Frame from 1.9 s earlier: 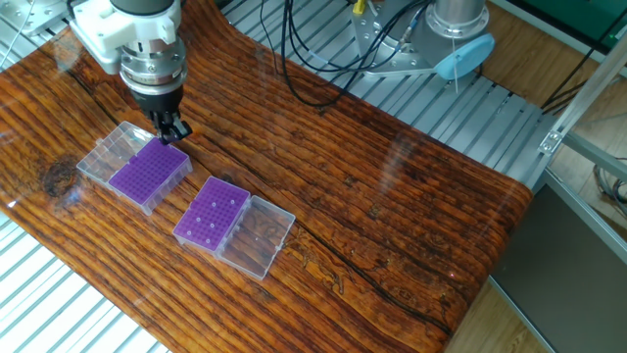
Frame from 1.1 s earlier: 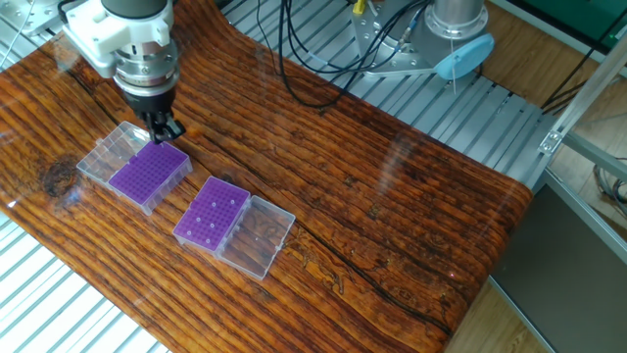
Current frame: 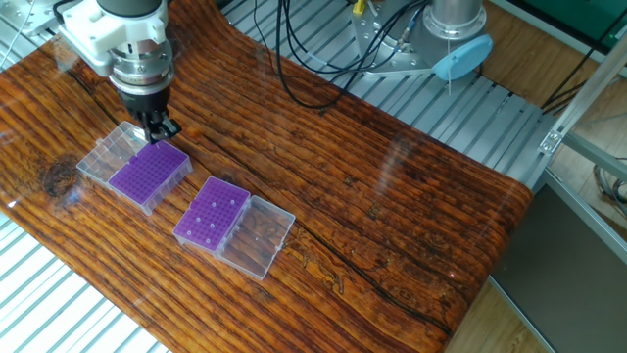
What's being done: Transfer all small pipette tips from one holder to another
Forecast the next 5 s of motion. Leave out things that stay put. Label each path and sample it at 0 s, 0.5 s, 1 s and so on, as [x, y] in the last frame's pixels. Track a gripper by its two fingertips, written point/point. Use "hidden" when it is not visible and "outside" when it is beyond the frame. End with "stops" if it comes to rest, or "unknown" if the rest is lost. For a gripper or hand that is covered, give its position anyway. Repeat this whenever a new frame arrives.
small clear pipette tip: [152, 144] [152, 148] [151, 150] [154, 147] [153, 145] [150, 144] [144, 151] [139, 157] stops
gripper: [155, 141]/[155, 141] [156, 144]/[155, 143] [155, 145]/[155, 145] [157, 143]/[156, 142] [157, 140]/[157, 140] [154, 138]/[154, 138] [148, 145]/[147, 145] [143, 152]/[143, 152] stops

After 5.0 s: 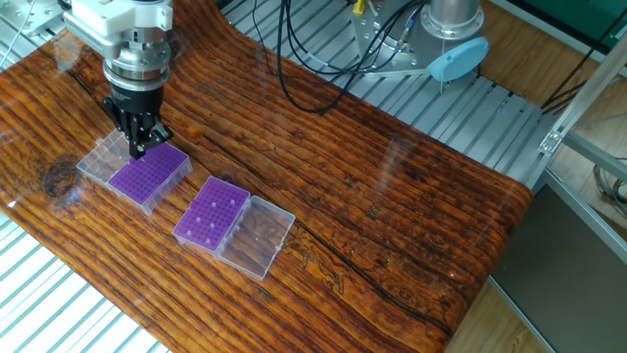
gripper: [139, 155]/[139, 155] [140, 156]/[140, 156] [140, 158]/[140, 158] [141, 160]/[140, 159] [141, 161]/[140, 161] [142, 162]/[141, 162] [151, 164]/[146, 161] [162, 163]/[153, 158] [162, 160]/[154, 155] stops

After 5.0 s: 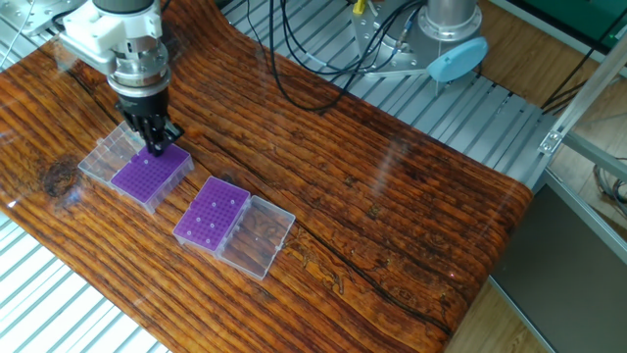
gripper: [161, 156]/[154, 151] [165, 154]/[158, 149] [176, 157]/[166, 147] [186, 164]/[176, 154] [193, 175]/[183, 164] [202, 186]/[194, 174] [211, 192]/[203, 180] [212, 199]/[205, 187] [210, 206]/[204, 194] stops

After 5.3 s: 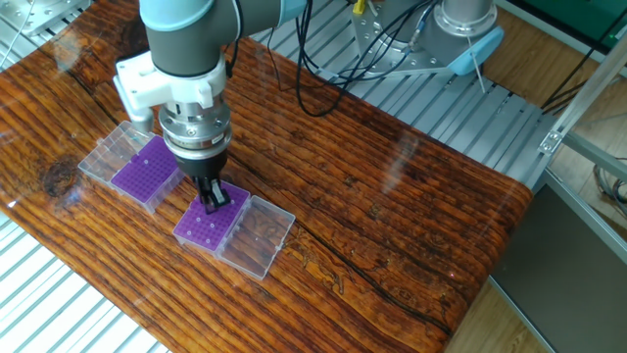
gripper: [212, 211]/[206, 199] [214, 210]/[208, 199] [214, 210]/[208, 199] [216, 210]/[210, 200] [217, 210]/[212, 200] [217, 210]/[211, 201] [214, 207]/[212, 203] [210, 204]/[210, 203] [207, 203]/[207, 202] [205, 201]/[204, 201] [202, 199]/[202, 199]

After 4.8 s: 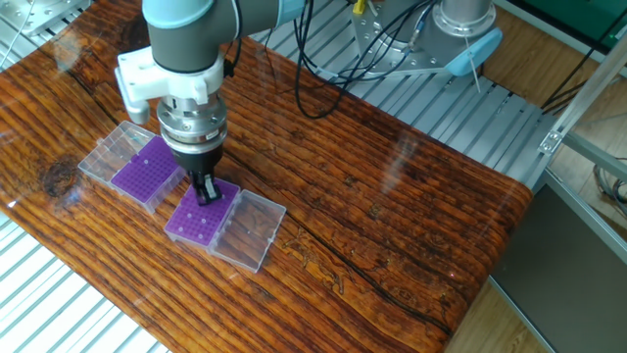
small clear pipette tip: hidden hidden hidden hidden hidden hidden [180, 177] [170, 165] [164, 158] [160, 153] [160, 149]
gripper: [204, 200]/[203, 200] [201, 198]/[201, 197] [198, 196]/[198, 196] [197, 192]/[196, 192] [194, 189]/[194, 189] [191, 186]/[190, 185] [181, 173]/[181, 173] [170, 157]/[170, 157] [164, 152]/[164, 151] [161, 145]/[161, 145] [162, 144]/[161, 144]

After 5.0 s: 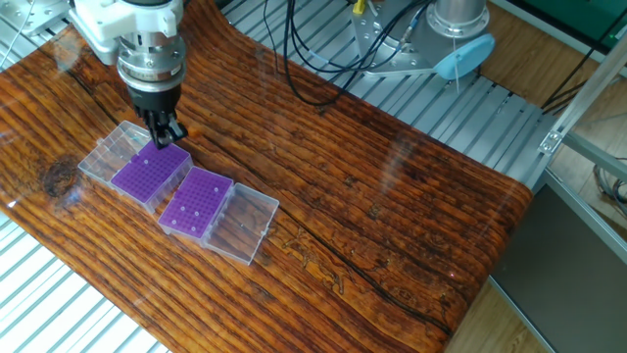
small clear pipette tip: [160, 149] [160, 150] [166, 153] [168, 155] [170, 157] [170, 158] [170, 158] [170, 158] [171, 158] [176, 161] [181, 164]
gripper: [162, 145]/[162, 144] [161, 146]/[161, 146] [166, 149]/[166, 148] [169, 151]/[169, 151] [171, 153]/[171, 153] [172, 154]/[172, 153] [172, 154]/[172, 154] [172, 154]/[172, 154] [172, 154]/[172, 154] [175, 154]/[175, 154] [179, 157]/[179, 157]

